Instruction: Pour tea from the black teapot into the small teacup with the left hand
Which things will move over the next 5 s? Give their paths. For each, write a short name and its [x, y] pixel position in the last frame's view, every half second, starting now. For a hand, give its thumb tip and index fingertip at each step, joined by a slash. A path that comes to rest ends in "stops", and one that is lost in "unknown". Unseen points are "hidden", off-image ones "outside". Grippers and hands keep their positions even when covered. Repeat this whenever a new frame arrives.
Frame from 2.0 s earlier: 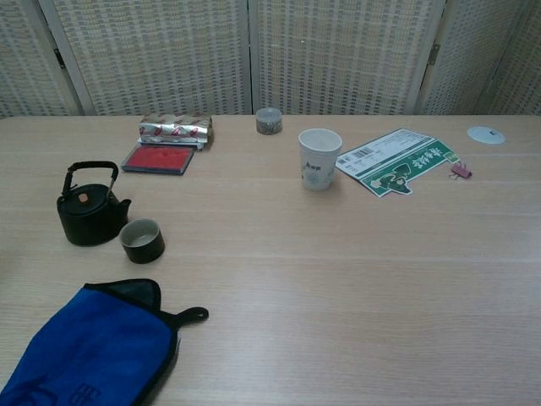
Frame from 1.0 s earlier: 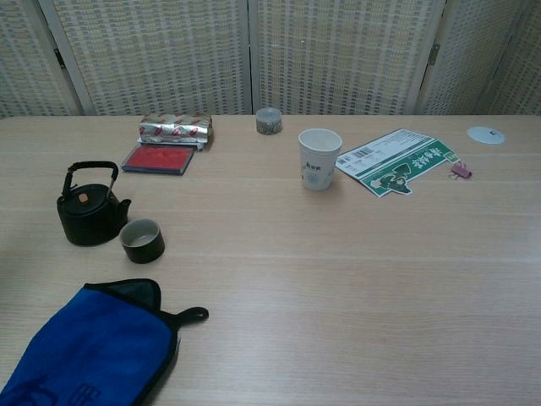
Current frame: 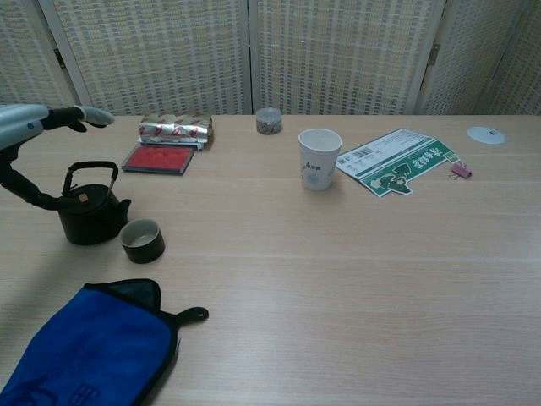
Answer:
black teapot: [92, 209] [92, 209] [92, 209] [92, 209] [88, 200] [84, 195] [84, 195] [84, 195] [84, 195] [80, 199] [79, 198]
left robot hand: [81, 203]/[113, 120] [96, 217]/[131, 140] [98, 222]/[134, 150] [96, 217]/[132, 150] [89, 208]/[124, 146] [94, 186]/[118, 140] [123, 140]/[120, 130] [133, 139]/[121, 138] [129, 153]/[112, 154] [123, 149]/[107, 148] [102, 137]/[89, 136]

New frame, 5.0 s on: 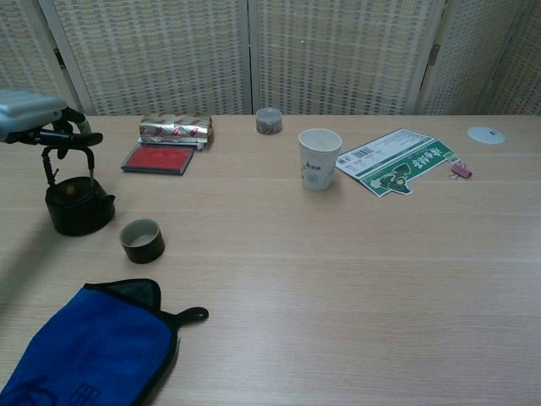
left robot hand: [102, 137]/[89, 136] [64, 140]/[56, 138] [46, 181]/[60, 147] [59, 211]/[76, 156] [56, 209]/[75, 159] [52, 203]/[73, 154] [46, 207]/[69, 178] [43, 221]/[67, 193] [42, 225]/[63, 200] [44, 232]/[63, 207] [39, 241]/[53, 218]

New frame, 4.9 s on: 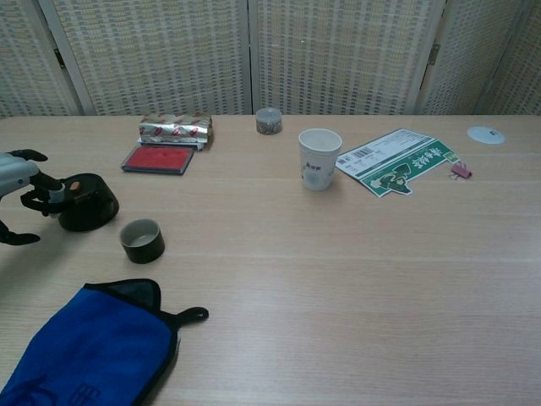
black teapot: [81, 202] [81, 203] [76, 208] [65, 212] [45, 211] [26, 198] [21, 188] [26, 183] [38, 186] [47, 191] [63, 194]
left robot hand: [39, 239]/[54, 216] [37, 249]/[49, 228] [48, 253]/[29, 229] [71, 211]/[24, 204] [65, 168]/[11, 174] [55, 154]/[2, 155] [51, 155]/[1, 149] [50, 151]/[0, 142] [62, 156]/[0, 148] [77, 159]/[15, 151] [96, 164]/[35, 156]

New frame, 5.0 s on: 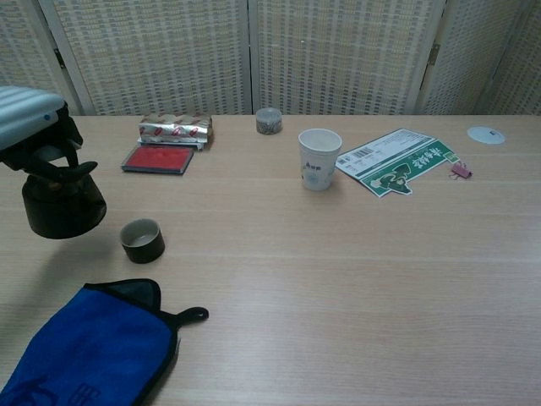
black teapot: [63, 194] [75, 190] [88, 188] [92, 183] [95, 182] [92, 178] [85, 174] [81, 173] [81, 172] [85, 176] [92, 181]
left robot hand: [96, 164]/[35, 156] [108, 167]/[50, 159] [121, 172]/[68, 162] [128, 174]/[77, 165] [133, 177]/[82, 167] [132, 175]/[80, 167] [126, 172]/[74, 165] [123, 172]/[71, 165] [123, 172]/[71, 165] [125, 173]/[73, 165] [128, 170]/[74, 162]

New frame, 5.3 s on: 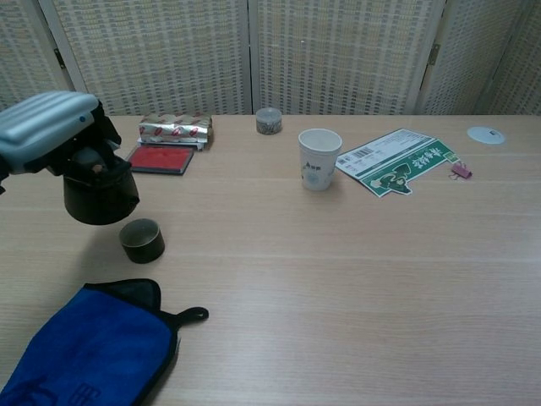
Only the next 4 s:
black teapot: [99, 183] [106, 186] [95, 183] [76, 184] [60, 192] [57, 201] [58, 206] stops
left robot hand: [130, 164]/[74, 157] [126, 150]/[66, 147] [113, 133]/[54, 134] [99, 134]/[41, 137] [88, 150]/[32, 153] [88, 165]/[31, 166] [89, 173]/[31, 172] [88, 173]/[60, 171] [76, 162]/[69, 154]

